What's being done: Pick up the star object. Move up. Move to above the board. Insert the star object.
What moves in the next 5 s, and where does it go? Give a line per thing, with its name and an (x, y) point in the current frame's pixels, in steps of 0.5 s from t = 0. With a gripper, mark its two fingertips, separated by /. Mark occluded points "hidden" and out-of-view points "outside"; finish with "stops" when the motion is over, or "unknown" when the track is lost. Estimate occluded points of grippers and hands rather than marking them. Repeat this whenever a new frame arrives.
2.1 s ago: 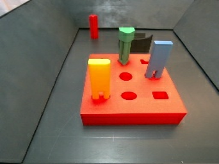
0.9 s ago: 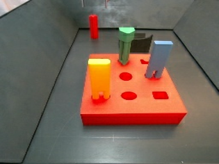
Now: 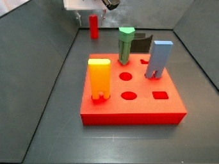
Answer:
red star peg: (94, 27) (92, 27) (91, 27) (90, 27) (89, 21) (89, 11) (88, 1) hidden hidden hidden hidden
gripper: (102, 25)/(84, 25) (100, 27)/(83, 28) (95, 28)/(87, 29) (95, 28)/(87, 29) (95, 23)/(87, 23) (94, 13)/(86, 13) outside/(84, 0) outside outside outside outside

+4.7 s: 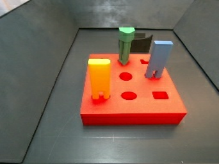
red star peg: hidden hidden hidden hidden hidden (99, 12) (98, 20) (97, 28) (99, 38) (102, 49) (104, 60)
gripper: outside outside outside outside outside (110, 11)/(92, 13) (109, 19)/(92, 21) (107, 28)/(91, 30) (106, 37)/(91, 38) (113, 50)/(99, 52) (111, 60)/(97, 62)

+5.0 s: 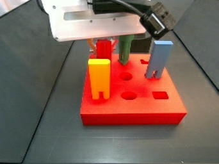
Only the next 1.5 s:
red star peg: (104, 60) (102, 61) (100, 62) (102, 62)
gripper: (111, 60)/(97, 62) (106, 63)/(92, 65) (108, 61)/(93, 63) (111, 62)/(97, 63)

